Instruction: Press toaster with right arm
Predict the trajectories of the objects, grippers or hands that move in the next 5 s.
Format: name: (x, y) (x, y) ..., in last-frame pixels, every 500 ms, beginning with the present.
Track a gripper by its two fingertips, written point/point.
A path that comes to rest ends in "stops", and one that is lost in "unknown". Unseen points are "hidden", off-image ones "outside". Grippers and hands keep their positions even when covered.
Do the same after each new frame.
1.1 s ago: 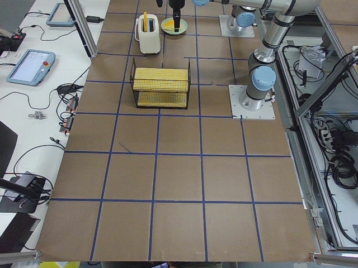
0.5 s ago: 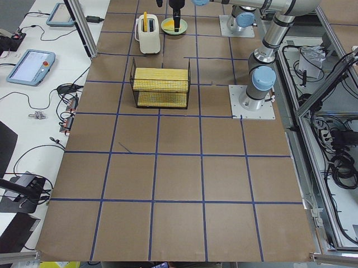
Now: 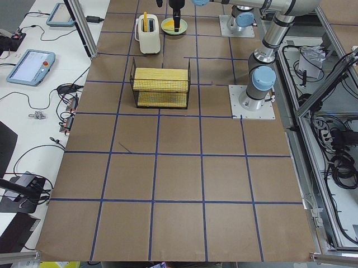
left gripper: outside (148, 4)/(149, 4) (148, 7)/(149, 7) (147, 11)/(148, 11) (147, 14)/(148, 14) (146, 16)/(148, 16) (146, 19)/(147, 19) (146, 21)/(147, 21) (147, 22)/(148, 22) (147, 19)/(148, 19) (147, 13)/(148, 13)

